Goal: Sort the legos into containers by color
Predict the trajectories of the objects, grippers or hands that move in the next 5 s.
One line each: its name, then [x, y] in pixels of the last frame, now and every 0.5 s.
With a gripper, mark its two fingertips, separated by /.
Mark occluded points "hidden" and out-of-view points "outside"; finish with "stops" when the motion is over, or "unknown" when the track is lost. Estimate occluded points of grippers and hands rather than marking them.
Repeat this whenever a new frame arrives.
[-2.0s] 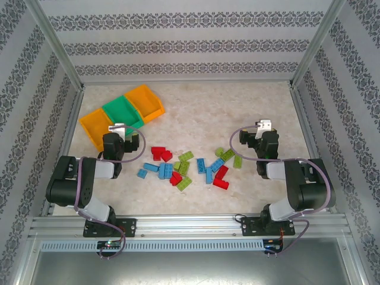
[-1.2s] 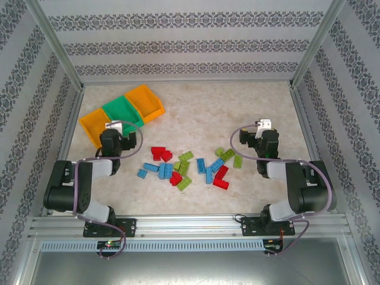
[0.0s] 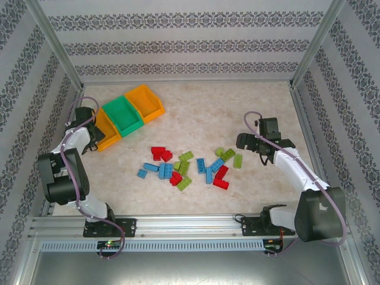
orange and green three-bin tray: [122, 116] [125, 113] [166, 116] [181, 118] [187, 121] [191, 123] [191, 123] [191, 123] [191, 123] [193, 125] [194, 126]
robot's left gripper: [84, 148]/[96, 138] [96, 139]/[98, 138] [129, 131]/[131, 130] [143, 129]/[145, 129] [149, 130]/[151, 130] [151, 132]/[155, 132] [147, 135]/[155, 134] [141, 133]/[159, 133] [159, 138]/[176, 144] [177, 144]/[189, 155] [183, 146]/[193, 157]
robot's right gripper: [241, 141]/[261, 145] [240, 146]/[259, 149] [238, 152]/[254, 156] [233, 158]/[248, 161] [233, 162]/[247, 166] [235, 164]/[247, 166] [238, 164]/[244, 165] [231, 142]/[237, 143] [216, 131]/[222, 131] [213, 130]/[222, 131] [214, 132]/[227, 133]

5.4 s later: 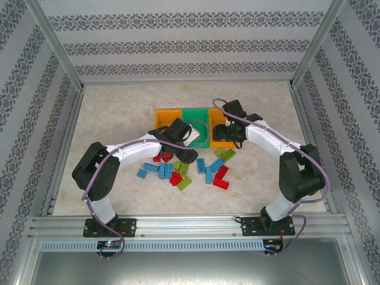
long blue brick: [201, 166] hidden hidden hidden hidden hidden hidden hidden hidden hidden [194, 163]
robot's left gripper: [182, 146]/[193, 156] [195, 156]/[204, 167] [205, 168]/[209, 186] [208, 169]/[209, 187] [208, 166]/[208, 186] [205, 167]/[211, 183] [203, 172]/[212, 181] [202, 173]/[212, 180] [204, 177]/[208, 180] [198, 176]/[202, 179] [199, 155]/[203, 158]
robot's right gripper: [217, 136]/[231, 137] [222, 141]/[234, 142] [240, 143]/[252, 146] [240, 145]/[252, 148] [238, 147]/[251, 150] [238, 149]/[251, 152] [237, 148]/[250, 152] [238, 148]/[251, 151] [229, 153]/[242, 157] [227, 156]/[238, 160] [232, 158]/[240, 161]

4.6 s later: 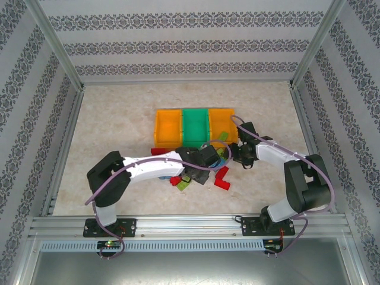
long green brick: [227, 155] [233, 159] [236, 161] [235, 159] [235, 159] [236, 160] [238, 158] [232, 140] [223, 126] [220, 125] [220, 125]
robot's left gripper: [198, 173]/[202, 176] [197, 149]/[201, 151] [194, 129]/[198, 131] [192, 127]/[202, 131] [187, 135]/[199, 140] [185, 148]/[197, 153] [185, 144]/[197, 149] [188, 152]/[199, 157] [188, 163]/[200, 167] [191, 164]/[201, 167] [194, 166]/[200, 167]
robot's right gripper: [227, 156]/[237, 160] [234, 159]/[241, 162] [235, 159]/[247, 164] [232, 158]/[244, 163] [232, 154]/[244, 160] [231, 156]/[242, 162] [236, 159]/[240, 161] [229, 128]/[234, 129] [222, 126]/[227, 126] [218, 125]/[230, 126] [221, 122]/[235, 124]

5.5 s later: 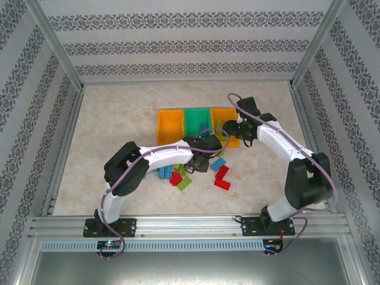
small green brick: [220, 152] [220, 152] hidden hidden hidden hidden hidden hidden [225, 135] hidden hidden
robot's left gripper: [195, 165]/[199, 167] [198, 153]/[202, 154] [195, 133]/[199, 134] [190, 129]/[202, 132] [185, 132]/[199, 136] [183, 135]/[197, 138] [178, 137]/[193, 140] [174, 147]/[190, 151] [160, 145]/[180, 150] [159, 152]/[176, 157] [170, 155]/[184, 162]
robot's right gripper: [226, 132]/[240, 134] [224, 147]/[237, 148] [214, 155]/[227, 154] [212, 154]/[225, 153] [214, 153]/[223, 152] [217, 152]/[223, 152] [224, 141]/[231, 142] [221, 129]/[231, 131] [217, 125]/[232, 128] [217, 128]/[232, 131] [224, 137]/[240, 141]

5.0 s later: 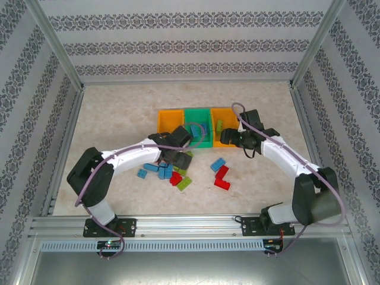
long red brick: [222, 184] [222, 184] [222, 184] [222, 184] hidden hidden hidden hidden [168, 134] stops
robot's left gripper: [171, 155]/[185, 163] [216, 172]/[220, 189] [226, 181]/[226, 197] [227, 182]/[227, 196] [221, 185]/[222, 194] [219, 185]/[220, 190] [208, 163]/[211, 167] [173, 126]/[177, 127] [166, 127]/[178, 129] [162, 124]/[180, 125] [154, 129]/[173, 129]
robot's right gripper: [224, 138]/[240, 141] [245, 137]/[262, 144] [248, 140]/[264, 148] [247, 141]/[263, 149] [247, 142]/[263, 150] [248, 142]/[264, 150] [242, 146]/[257, 152] [223, 159]/[239, 160] [215, 172]/[232, 170] [213, 174]/[228, 169] [213, 177]/[222, 172]

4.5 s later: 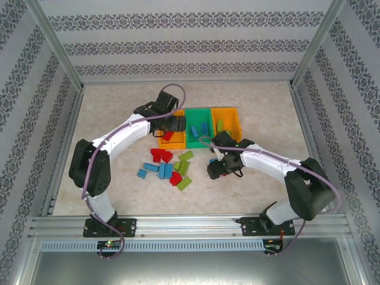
orange and green three-bin tray: [199, 128] [199, 128] [199, 128] [199, 128] [200, 127] [204, 125] [207, 123] stops
long green brick: [227, 135] [227, 135] [227, 135] hidden hidden hidden hidden [234, 131] stops
long green brick: [220, 126] [220, 126] [220, 126] hidden hidden hidden hidden [227, 126] [227, 126] [227, 126] hidden
long blue brick: [204, 129] [204, 129] [204, 129] [204, 129] [205, 128] [209, 126] [212, 125] [212, 125] [212, 125] [212, 125] hidden
long blue brick: [194, 131] [194, 131] [194, 131] [194, 131] [195, 131] [199, 128] [202, 126] stops
long red brick: [168, 134] [168, 134] [168, 134] [168, 134] [169, 134] [171, 130] [173, 128] stops
long red brick: [223, 170] [219, 173] [218, 173] [195, 148] [177, 128] [179, 130] stops
robot's left gripper: [163, 124]/[181, 125] [154, 129]/[173, 129] [146, 131]/[166, 131] [135, 139]/[156, 137] [137, 146]/[157, 145] [140, 149]/[159, 148] [145, 151]/[163, 150] [148, 151]/[166, 150] [149, 150]/[165, 149] [147, 151]/[163, 151] [149, 151]/[161, 151]
robot's right gripper: [213, 174]/[228, 169] [213, 177]/[222, 172] [216, 174]/[220, 173] [192, 146]/[195, 145] [175, 130]/[179, 130] [179, 122]/[187, 122] [178, 121]/[190, 122] [183, 121]/[195, 121] [186, 121]/[199, 122] [193, 123]/[207, 123] [206, 127]/[221, 127]

